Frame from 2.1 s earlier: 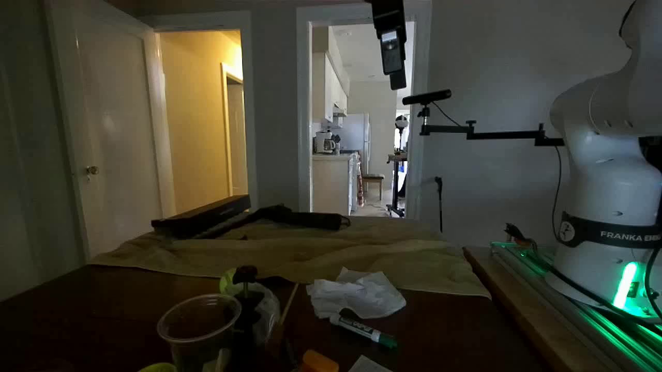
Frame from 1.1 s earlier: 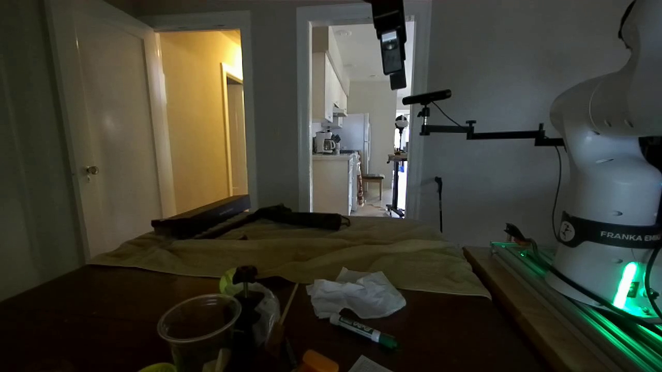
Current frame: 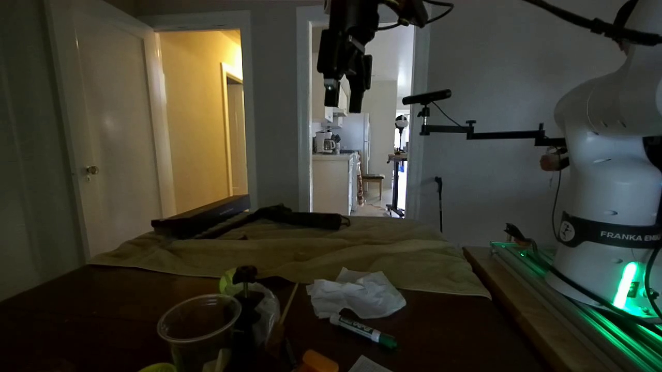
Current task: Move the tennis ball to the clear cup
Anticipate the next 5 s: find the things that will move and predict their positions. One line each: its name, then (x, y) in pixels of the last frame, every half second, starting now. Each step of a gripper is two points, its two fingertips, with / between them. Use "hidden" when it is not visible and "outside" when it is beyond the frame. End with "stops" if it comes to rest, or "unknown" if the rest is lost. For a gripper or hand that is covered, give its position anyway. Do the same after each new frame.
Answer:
gripper: (353, 112)/(331, 107) (345, 130)/(318, 126) (340, 145)/(309, 140) (327, 146)/(296, 139) (296, 166)/(264, 157) (287, 188)/(252, 185) (279, 197)/(245, 197) (264, 222)/(227, 225) (261, 246)/(223, 253) (264, 260)/(226, 271) (260, 266)/(221, 278)

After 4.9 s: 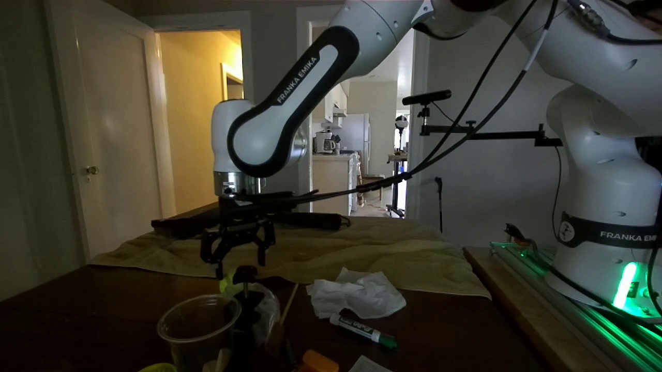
yellow tennis ball: (235, 283) (235, 283) (234, 283) (229, 276) (218, 252) (210, 237) (212, 241) (216, 258) (217, 274) (219, 293) (213, 303)
gripper: (260, 265)/(222, 277) (256, 271)/(218, 285) (248, 282)/(219, 293) (244, 280)/(216, 290) (230, 248)/(202, 254) (225, 234)/(193, 241) (227, 240)/(191, 250) (232, 255)/(197, 270) (231, 268)/(195, 288) (232, 285)/(198, 310) (228, 295)/(196, 323)

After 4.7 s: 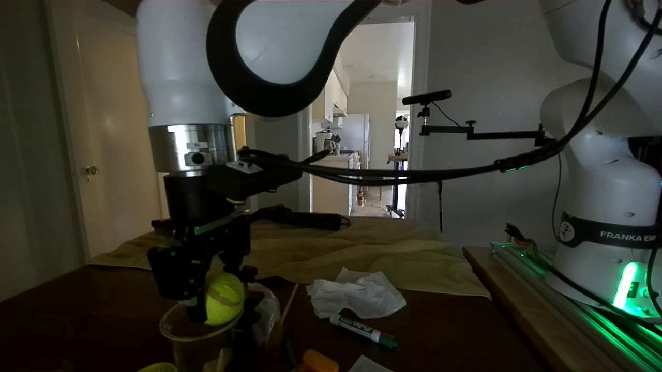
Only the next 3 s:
yellow tennis ball: (219, 299) (207, 307) (189, 308) (187, 306) (198, 322) (200, 337) (199, 338)
gripper: (232, 289)/(200, 315) (220, 299)/(187, 328) (204, 298)/(167, 328) (198, 295)/(161, 323) (201, 292)/(162, 322) (207, 282)/(154, 320) (207, 265)/(149, 297)

